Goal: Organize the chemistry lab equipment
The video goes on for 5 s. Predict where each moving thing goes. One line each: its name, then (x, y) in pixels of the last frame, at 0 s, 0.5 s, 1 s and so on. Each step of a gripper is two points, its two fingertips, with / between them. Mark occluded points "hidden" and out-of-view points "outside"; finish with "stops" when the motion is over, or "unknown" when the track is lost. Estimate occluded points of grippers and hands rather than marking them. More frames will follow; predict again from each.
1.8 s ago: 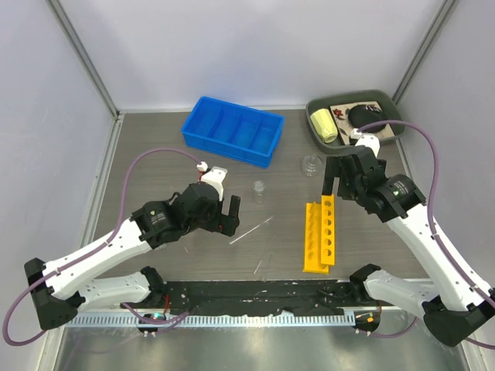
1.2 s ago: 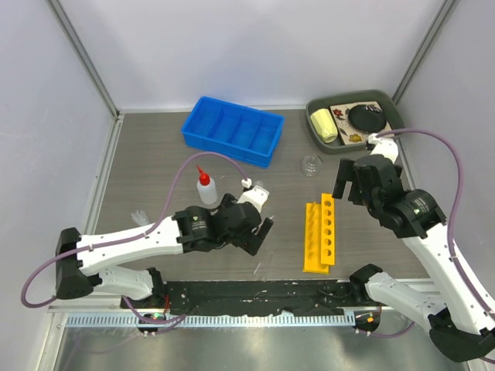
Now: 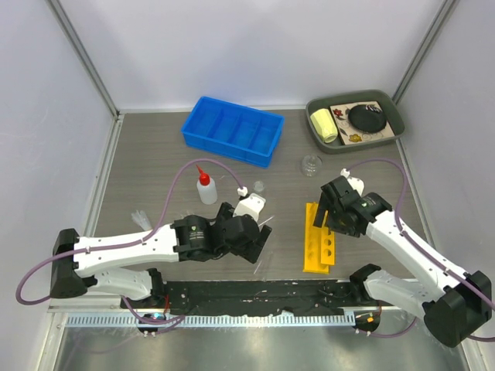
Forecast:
yellow test tube rack: (319, 234) (317, 227) (314, 217) (312, 211) stops
clear glass test tube: (251, 230) (251, 230) hidden hidden hidden hidden (254, 234) (259, 223) (263, 237) (267, 243) (271, 243)
robot's left gripper: (233, 231)/(259, 246) (231, 230)/(258, 246) (232, 230)/(258, 246) (237, 233)/(260, 251) (240, 231)/(259, 251) (242, 230)/(258, 246) (251, 237)/(253, 239) (249, 231)/(250, 232) (258, 242)/(258, 243) (262, 254)/(262, 255) (268, 254)/(268, 255)
robot's right gripper: (319, 225)/(343, 231) (320, 219)/(333, 222) (311, 205)/(323, 204) (310, 194)/(339, 192) (318, 189)/(349, 187) (319, 198)/(349, 194) (317, 200)/(348, 196) (309, 204)/(338, 199) (294, 227)/(312, 217) (288, 230)/(299, 221) (288, 229)/(294, 223)

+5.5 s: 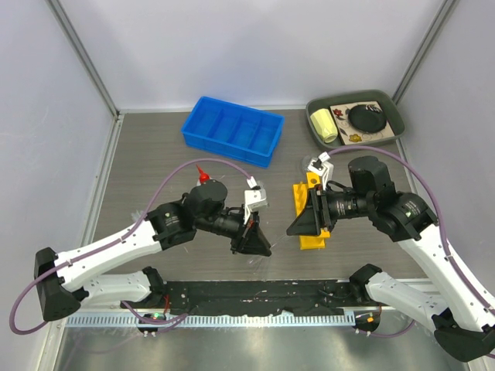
clear glass test tube: (274, 243) (278, 228) (283, 214) (295, 194) (313, 169) (322, 164) (323, 172) (323, 177) (321, 180) stops
robot's left gripper: (270, 250)/(270, 252) (271, 248)/(271, 252) (257, 196)/(274, 218) (226, 210)/(247, 229) (212, 216)/(235, 234) (213, 216)/(236, 234) (213, 217)/(236, 234) (213, 219)/(236, 235) stops
robot's right gripper: (288, 231)/(293, 226) (289, 230)/(292, 228) (289, 211)/(293, 210) (315, 163)/(321, 163) (321, 151)/(327, 151) (325, 155)/(331, 155) (324, 165)/(331, 165) (324, 171)/(330, 171) (323, 175)/(329, 175) (321, 173)/(327, 173) (318, 177)/(331, 177)

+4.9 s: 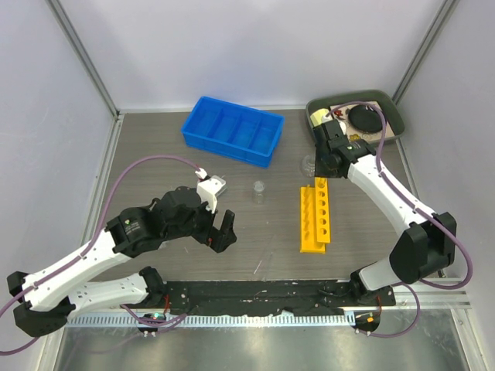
clear glass test tube: (263, 259) (263, 259) (263, 259) (263, 259) (263, 259) (263, 259) (263, 258) (263, 256) (262, 256) (255, 257) (248, 256)
robot's left gripper: (213, 221)/(236, 238) (218, 222)/(241, 238) (234, 238)/(256, 252) (243, 245)/(264, 257) (245, 249)/(266, 260) (242, 251)/(262, 262) (253, 251)/(267, 259) (257, 251)/(265, 256) (257, 250)/(262, 253) (253, 254)/(254, 254) (249, 253)/(249, 253)
robot's right gripper: (320, 174)/(328, 174) (315, 175)/(342, 176) (321, 176)/(353, 175) (324, 186)/(355, 185) (323, 188)/(354, 187) (322, 190)/(353, 188) (322, 195)/(352, 193) (322, 199)/(353, 197) (321, 199)/(351, 197) (316, 199)/(346, 197) (296, 209)/(322, 205)

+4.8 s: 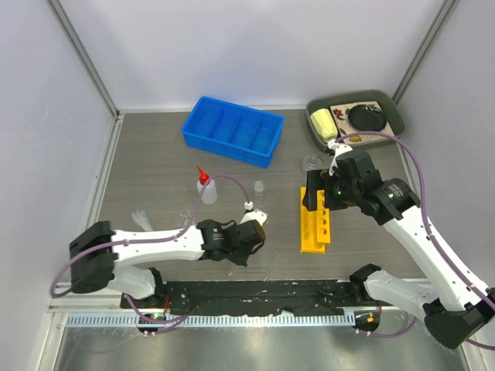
clear glass test tube: (244, 259) (255, 251) (259, 249) (263, 248) (267, 247) (269, 241) (290, 209) (318, 185) (324, 189) (323, 189) hidden
robot's left gripper: (244, 256)/(244, 256) (256, 251)/(256, 251) (265, 250)/(265, 250) (268, 249)/(268, 249) (267, 246)/(267, 247) (265, 239)/(268, 249) (244, 223)/(259, 238) (219, 223)/(239, 236) (217, 226)/(238, 239) stops
robot's right gripper: (304, 202)/(332, 199) (288, 218)/(309, 212) (281, 228)/(295, 224) (278, 227)/(285, 225) (276, 230)/(280, 229) (279, 227)/(281, 226) (285, 197)/(289, 196) (328, 172)/(334, 172) (330, 179)/(335, 180) (327, 176)/(333, 177) (326, 181)/(331, 181)

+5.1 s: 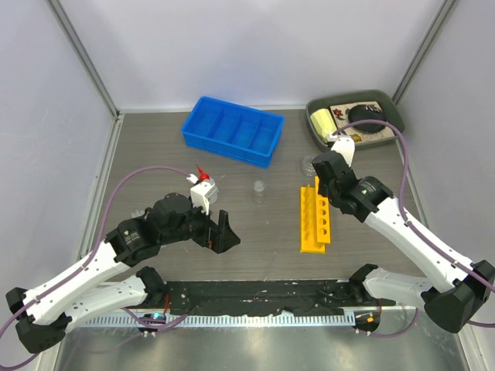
clear glass test tube: (269, 267) (269, 267) (269, 267) (269, 267) (269, 267) (269, 267) hidden hidden hidden (262, 263) (265, 247)
robot's left gripper: (219, 227)/(239, 239) (219, 228)/(241, 239) (220, 228)/(242, 240) (222, 228)/(244, 240) (235, 237)/(257, 251) (243, 250)/(267, 265) (252, 256)/(276, 270) (254, 264)/(267, 272) (259, 266)/(263, 268) (258, 265)/(262, 269) (261, 251)/(263, 254)
robot's right gripper: (326, 182)/(331, 182) (326, 190)/(331, 191) (326, 190)/(331, 191) (323, 193)/(334, 194) (329, 179)/(346, 181) (335, 183)/(354, 185) (334, 192)/(352, 193) (334, 195)/(352, 196) (331, 197)/(350, 198) (308, 208)/(323, 207) (286, 229)/(295, 226)

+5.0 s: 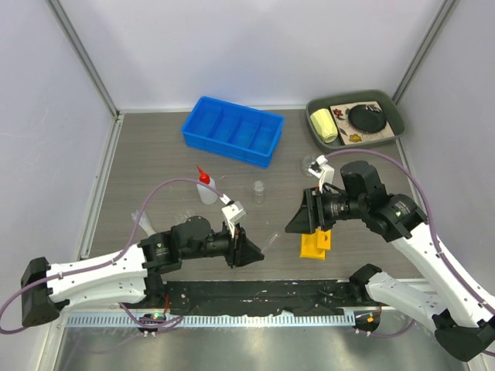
clear glass test tube: (265, 247) (265, 242) (263, 240) (262, 238) (262, 236) (268, 228) (294, 209) (306, 199) hidden hidden hidden
robot's left gripper: (261, 251)/(263, 254) (263, 246)/(264, 249) (259, 245)/(260, 248) (259, 243)/(259, 246) (260, 240)/(260, 243) (250, 222)/(259, 236) (228, 224)/(244, 236) (223, 229)/(240, 240) stops
robot's right gripper: (287, 229)/(295, 225) (272, 235)/(279, 232) (267, 229)/(274, 226) (267, 227)/(272, 224) (267, 225)/(270, 223) (273, 213)/(278, 212) (300, 188)/(307, 188) (309, 187)/(316, 188) (314, 187)/(321, 187) (313, 193)/(320, 193) (312, 198)/(319, 198)

